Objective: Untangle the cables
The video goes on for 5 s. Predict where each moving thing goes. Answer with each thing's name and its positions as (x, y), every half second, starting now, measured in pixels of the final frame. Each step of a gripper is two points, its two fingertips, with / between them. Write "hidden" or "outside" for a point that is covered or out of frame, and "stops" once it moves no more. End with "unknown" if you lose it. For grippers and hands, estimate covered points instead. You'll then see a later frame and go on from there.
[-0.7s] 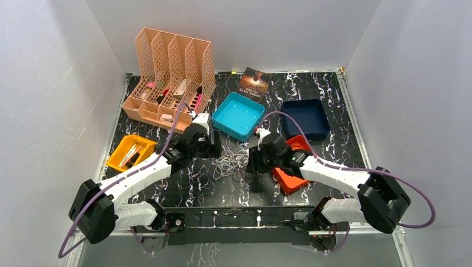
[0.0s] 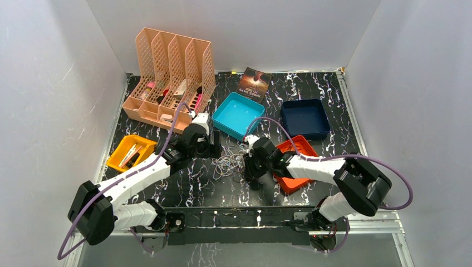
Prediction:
thin black cable: (239, 170) (238, 160) (236, 142) (233, 128) (230, 122) (228, 116) (240, 115) (266, 127) (286, 153) (294, 159) (293, 166)
robot's left gripper: (204, 147)/(221, 148) (197, 142)/(218, 143) (194, 134)/(214, 141) (208, 134)/(223, 149) (216, 137)/(230, 152) (219, 139)/(232, 149) (217, 140)/(229, 146) (205, 139)/(220, 144) (202, 137)/(220, 142) stops
robot's right gripper: (245, 175)/(247, 173) (241, 160)/(241, 160) (241, 138)/(241, 138) (235, 134)/(235, 134) (234, 122)/(234, 122) (231, 115)/(231, 115) (244, 111)/(244, 111) (288, 132)/(288, 132) (299, 151)/(299, 151) (294, 158)/(294, 158) (290, 158)/(294, 158)

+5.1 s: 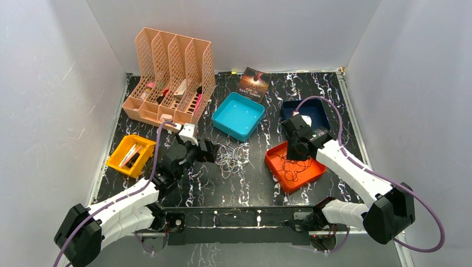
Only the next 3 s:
robot's left gripper: (200, 139)/(219, 144) (207, 136)/(226, 140) (215, 147)/(228, 151) (223, 148)/(224, 148) (221, 129)/(222, 129) (222, 123)/(223, 123) (224, 121)/(225, 121)
robot's right gripper: (290, 158)/(294, 158) (280, 144)/(286, 145) (268, 145)/(274, 145) (266, 145)/(272, 145) (255, 139)/(264, 135) (231, 144)/(237, 132) (215, 134)/(220, 123)

